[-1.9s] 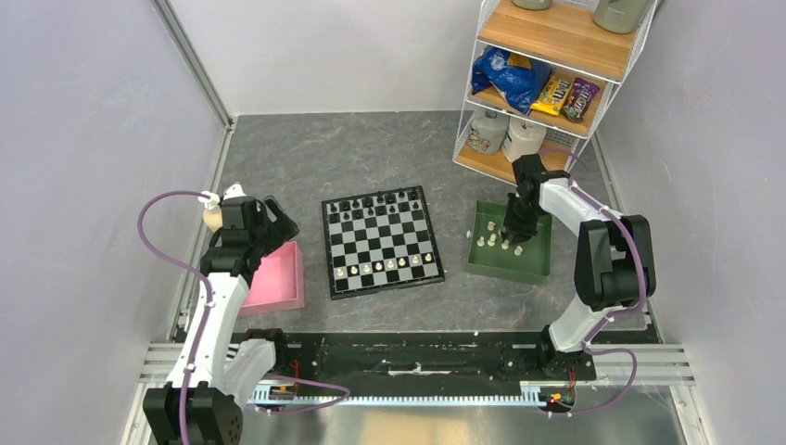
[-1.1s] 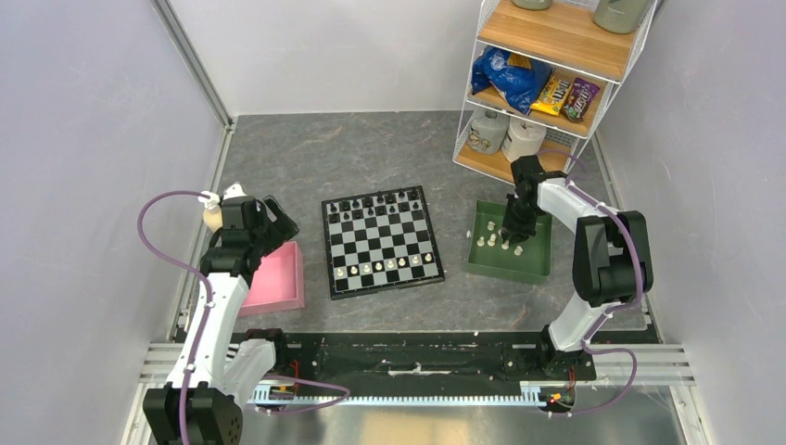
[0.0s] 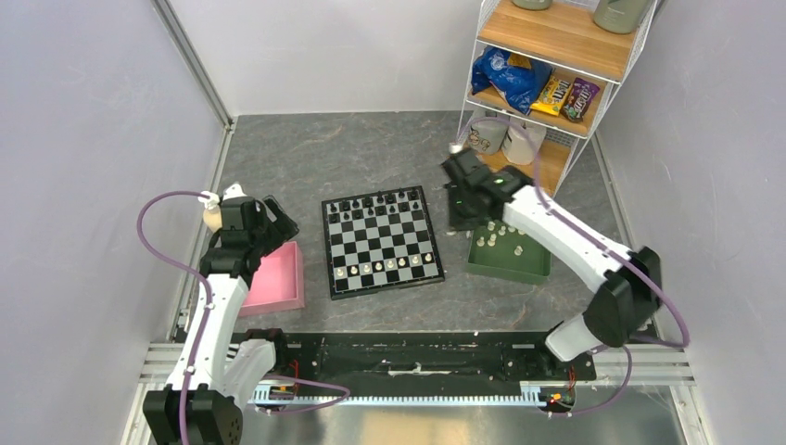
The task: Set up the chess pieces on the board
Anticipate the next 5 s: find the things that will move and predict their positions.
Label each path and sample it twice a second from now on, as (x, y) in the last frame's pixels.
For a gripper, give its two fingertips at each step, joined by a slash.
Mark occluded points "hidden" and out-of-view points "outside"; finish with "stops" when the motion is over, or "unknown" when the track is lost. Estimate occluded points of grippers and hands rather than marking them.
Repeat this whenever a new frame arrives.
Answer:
white chess rook: (451, 231) (392, 260) (345, 283) stops
robot's left gripper: (268, 242)/(294, 224) (255, 243)/(281, 224) stops
robot's right gripper: (451, 229)/(453, 228) (361, 278)/(363, 277) (345, 281)/(347, 280) (342, 281)/(344, 280) (340, 283)/(344, 280) (336, 279)/(346, 274) (385, 238)/(398, 234) (468, 215)/(483, 217) (512, 216)/(526, 221) (520, 221)/(530, 226) (511, 221)/(521, 226)

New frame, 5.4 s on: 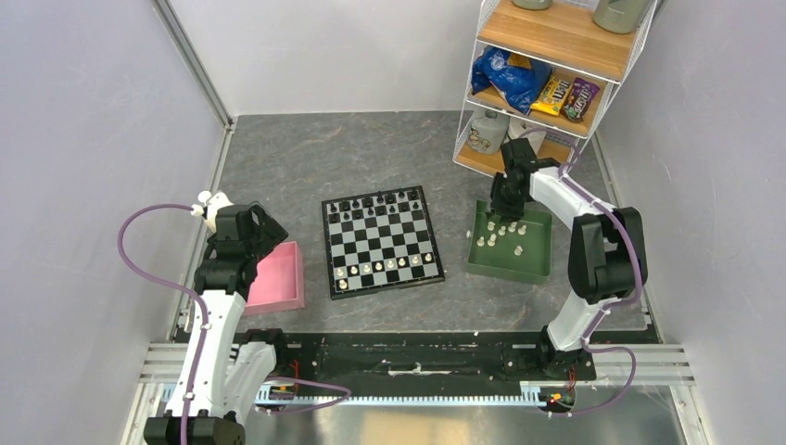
white chess knight: (491, 226) (491, 226) (491, 226) (490, 223) (489, 213) hidden (359, 284) stops
robot's right gripper: (488, 217)/(500, 221) (487, 220)/(499, 222) (488, 224)/(494, 225) (487, 224)/(492, 225) (472, 214)/(477, 215) (387, 260)/(392, 259) (360, 281)/(364, 279) (353, 280)/(358, 278) (350, 283)/(359, 278) (353, 269)/(368, 261) (440, 218)/(459, 217)

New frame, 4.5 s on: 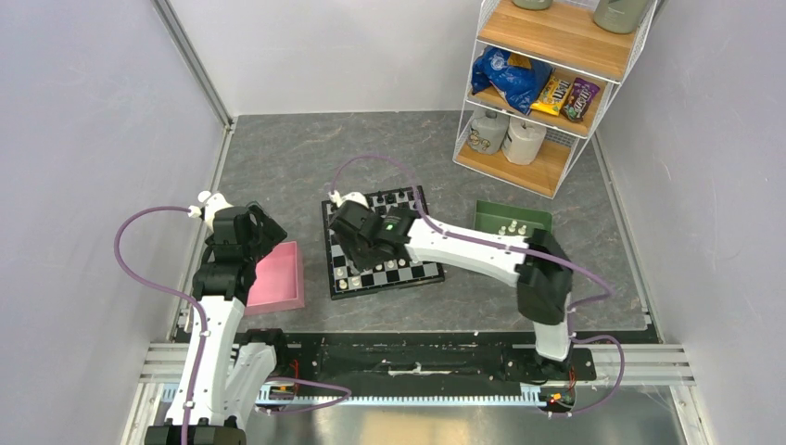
white chess bishop: (522, 230) hidden (522, 230) (522, 230) (522, 230) (522, 230) (522, 230) (521, 230) (526, 223) (452, 240) (386, 271)
robot's right gripper: (356, 265)/(370, 257) (450, 215)/(468, 215) (512, 224)/(526, 230) (529, 229)/(541, 236) (524, 223)/(536, 230) (523, 223)/(531, 228) (522, 225)/(528, 229) (522, 228)/(524, 229) (527, 221)/(529, 222) (455, 232)/(458, 232) (374, 277)/(377, 276)

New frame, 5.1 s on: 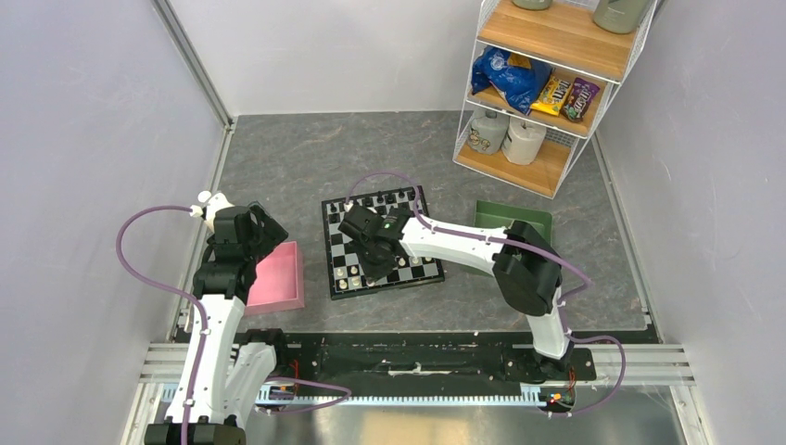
white chess queen: hidden hidden hidden hidden (491, 240) (491, 240) (491, 240) (491, 240) (489, 226) (413, 264) (383, 276)
robot's right gripper: (371, 279)/(373, 278) (368, 278)/(371, 277) (365, 279)/(374, 276) (389, 247)/(402, 244) (488, 218)/(502, 222) (488, 232)/(499, 236) (488, 234)/(496, 237) (491, 237)/(494, 238) (492, 223)/(495, 223) (403, 260)/(406, 260) (379, 273)/(381, 272)

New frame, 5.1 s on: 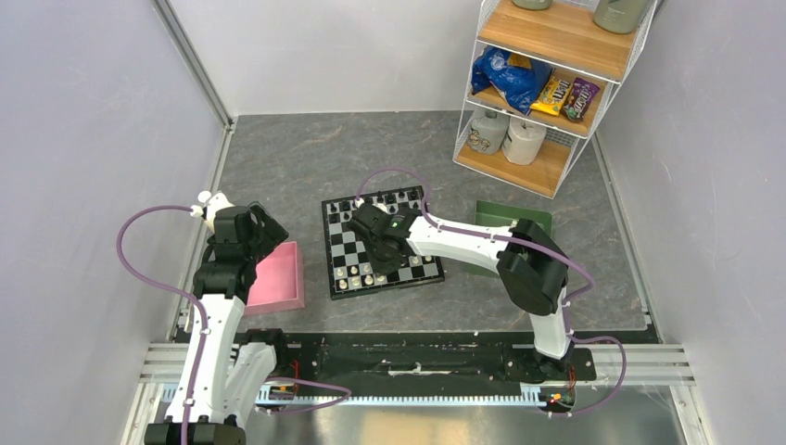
white chess king: (512, 226) (512, 226) (512, 226) (512, 226) (512, 226) (512, 226) (513, 225) (502, 224) (457, 236) (403, 272) (394, 275)
robot's right gripper: (379, 273)/(382, 272) (378, 274)/(382, 272) (374, 273)/(383, 269) (442, 218)/(459, 219) (503, 219)/(519, 224) (509, 220)/(520, 224) (511, 222)/(515, 224) (517, 213)/(519, 214) (455, 232)/(457, 232) (400, 269)/(402, 269) (393, 272)/(395, 271)

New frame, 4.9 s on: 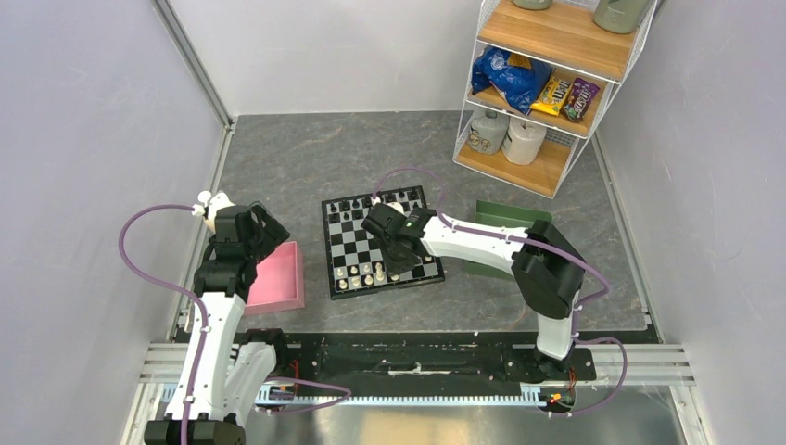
robot's right gripper: (394, 272)/(396, 272) (391, 271)/(393, 270) (388, 272)/(398, 269) (384, 265)/(402, 260) (383, 259)/(402, 254) (372, 265)/(382, 262) (376, 269)/(383, 266) (377, 270)/(380, 269) stops

